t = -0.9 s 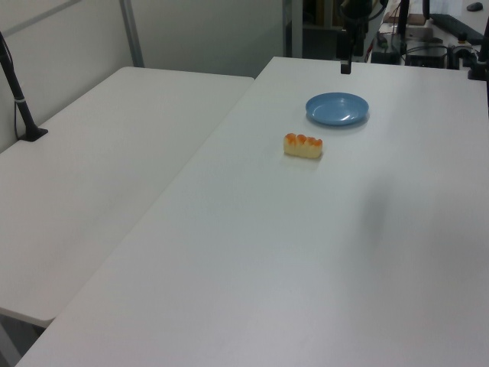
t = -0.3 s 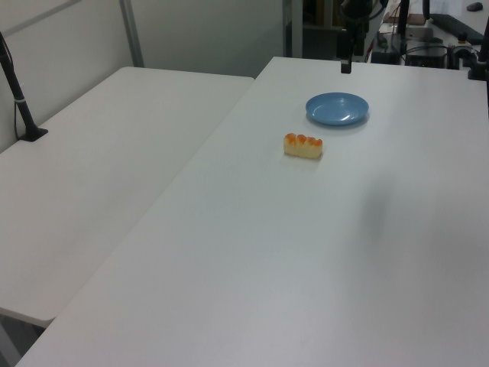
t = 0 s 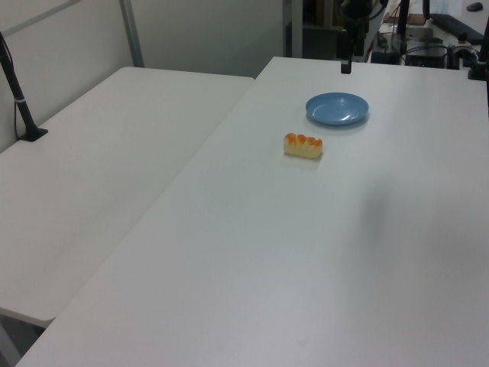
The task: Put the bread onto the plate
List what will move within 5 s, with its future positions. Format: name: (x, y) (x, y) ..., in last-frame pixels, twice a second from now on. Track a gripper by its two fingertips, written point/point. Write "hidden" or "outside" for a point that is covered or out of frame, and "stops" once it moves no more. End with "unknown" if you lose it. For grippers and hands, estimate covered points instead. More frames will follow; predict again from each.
yellow bread with orange top: (303, 146) (303, 146) (303, 146) (303, 146) (303, 138) (315, 113) (332, 101) (334, 105) stops
gripper: (358, 57)/(347, 74) (341, 72)/(328, 89) (318, 120)/(305, 137) (314, 134)/(301, 150) (305, 145)/(299, 153) (319, 103)/(316, 110) (340, 89)/(338, 96) (337, 94)/(333, 108) (328, 57)/(320, 72) (341, 51)/(328, 66) (354, 46)/(342, 61)

